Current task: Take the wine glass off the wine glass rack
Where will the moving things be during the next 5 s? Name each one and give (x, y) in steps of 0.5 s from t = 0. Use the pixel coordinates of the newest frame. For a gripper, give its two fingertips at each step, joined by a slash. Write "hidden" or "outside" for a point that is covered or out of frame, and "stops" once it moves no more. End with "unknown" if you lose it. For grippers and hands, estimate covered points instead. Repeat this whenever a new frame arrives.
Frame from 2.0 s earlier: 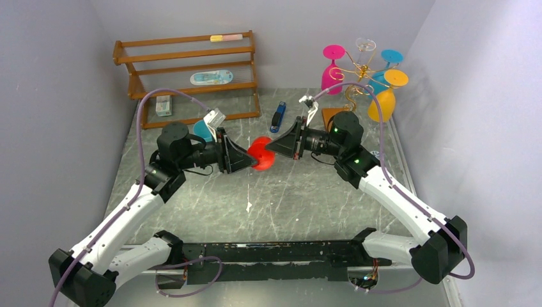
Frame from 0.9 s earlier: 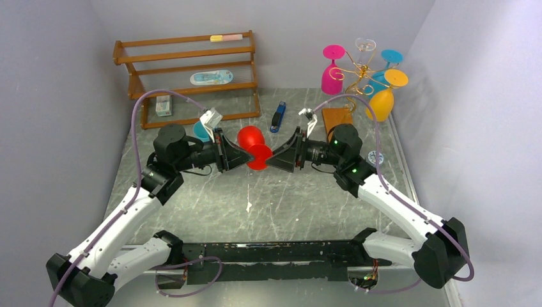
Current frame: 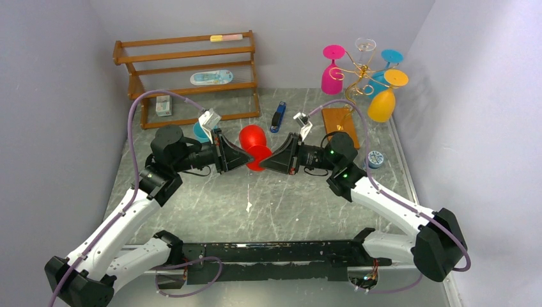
red wine glass: (254, 143) (254, 144) (254, 148) (249, 159) (247, 181) stops
robot's left gripper: (253, 157)/(254, 157) (253, 157)/(254, 157) (247, 150)/(256, 160) (228, 140)/(246, 151) (229, 143)/(247, 154) (243, 155)/(254, 168) (246, 168)/(249, 174) (249, 177)/(251, 182) (249, 175)/(253, 184) (252, 180)/(252, 181) (251, 183)/(251, 184)
robot's right gripper: (259, 164)/(259, 163) (257, 163)/(257, 163) (256, 168)/(256, 168) (255, 187)/(255, 187) (258, 210)/(258, 209) (258, 204)/(258, 204) (261, 205)/(261, 205) (264, 207)/(264, 207) (263, 205)/(263, 205) (263, 203)/(262, 203) (263, 202)/(262, 198)

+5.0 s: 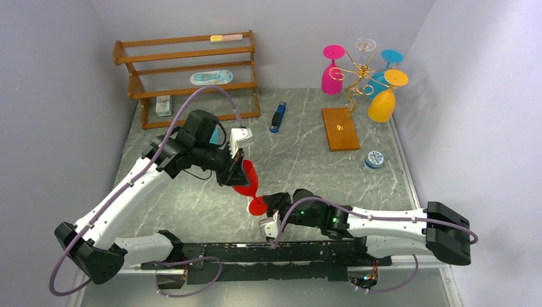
red wine glass: (248, 182) (246, 173) (244, 149) (242, 136) (241, 128) (235, 127) stops
robot's left gripper: (250, 184)/(251, 184) (249, 173)/(249, 174) (251, 146)/(252, 146) (252, 134)/(253, 134) (249, 122)/(250, 123) (243, 123)/(244, 123) (244, 121)/(245, 121) (239, 123)/(248, 125) (232, 110)/(252, 115) (223, 106)/(247, 113) (210, 128)/(234, 134)
robot's right gripper: (263, 203)/(262, 197) (264, 202)/(263, 191) (265, 198)/(273, 180) (270, 168)/(290, 154) (282, 159)/(303, 145) (284, 163)/(308, 152) (289, 158)/(316, 150) (298, 149)/(324, 145) (293, 152)/(318, 147) (301, 154)/(324, 158) (305, 159)/(327, 163)

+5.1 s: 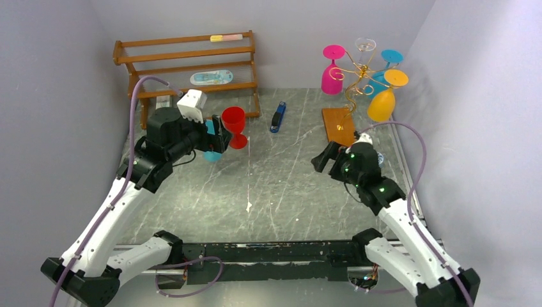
robot's right gripper: (313, 160)/(333, 167) (346, 133)/(359, 151) (395, 101)/(408, 124) (398, 78)/(408, 93) (402, 76)/(407, 86) (402, 78)/(407, 88) (403, 77)/(407, 83) (404, 80)/(405, 82) (408, 80)/(408, 80) (408, 80)/(408, 80) (406, 84)/(406, 84)

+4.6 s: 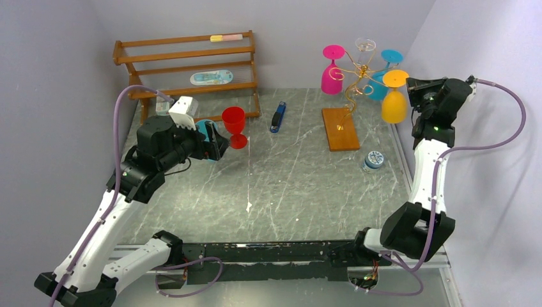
yellow wine glass: (394, 100) (390, 104) (390, 103) (386, 101) (385, 96) (384, 92) (384, 92) (384, 91) (381, 91) (385, 90) (394, 89)
robot's right gripper: (408, 80)/(408, 80) (405, 84)/(405, 84) (405, 82)/(405, 82) (400, 81)/(400, 81) (401, 76)/(401, 76) (403, 74)/(403, 74) (406, 75)/(406, 75) (404, 74)/(404, 74) (396, 72)/(396, 72) (401, 69)/(401, 69) (407, 69)/(407, 69)

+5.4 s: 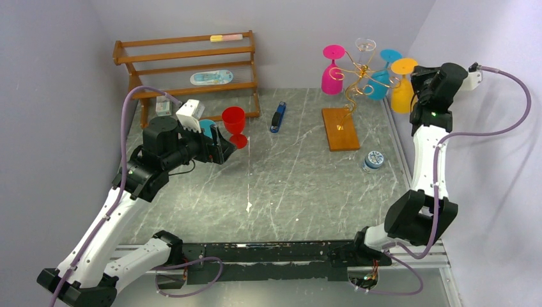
yellow wine glass: (403, 89) (412, 91) (379, 106) (346, 121) (294, 140) (268, 149) (255, 144) (252, 138) (252, 137) (254, 139) (257, 141)
robot's left gripper: (214, 140)/(235, 146) (212, 141)/(234, 147) (212, 141)/(234, 147) (214, 139)/(236, 146) (234, 144)/(249, 155) (246, 153)/(252, 161) (248, 156)/(248, 156) stops
robot's right gripper: (417, 68)/(417, 68) (423, 69)/(423, 69) (400, 92)/(400, 92) (353, 100)/(353, 101) (279, 132)/(279, 132) (259, 140)/(259, 139) (259, 143)/(259, 143) (258, 165)/(260, 160) (256, 169)/(262, 159) (259, 166)/(262, 158) (257, 160)/(258, 158)

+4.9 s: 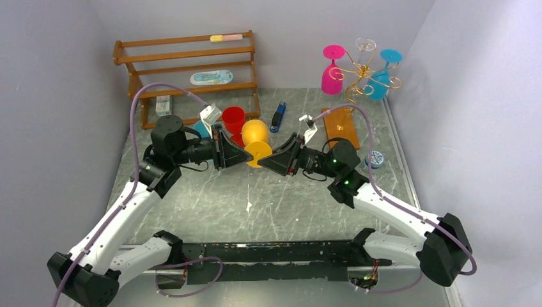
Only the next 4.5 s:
yellow wine glass: (257, 141) (257, 141) (258, 142) (260, 144) (257, 157) (254, 170) (251, 182) (252, 184) stops
robot's left gripper: (252, 156)/(252, 156) (252, 157)/(252, 158) (251, 154)/(253, 159) (234, 139)/(248, 152) (230, 137)/(246, 150) (247, 152)/(256, 167) (257, 171)/(260, 180) (259, 177)/(261, 181) (259, 181)/(260, 184) (259, 183)/(259, 183)
robot's right gripper: (258, 160)/(258, 158) (257, 160)/(257, 160) (256, 162)/(256, 162) (259, 171)/(259, 171) (262, 203)/(262, 202) (263, 205)/(263, 204) stops

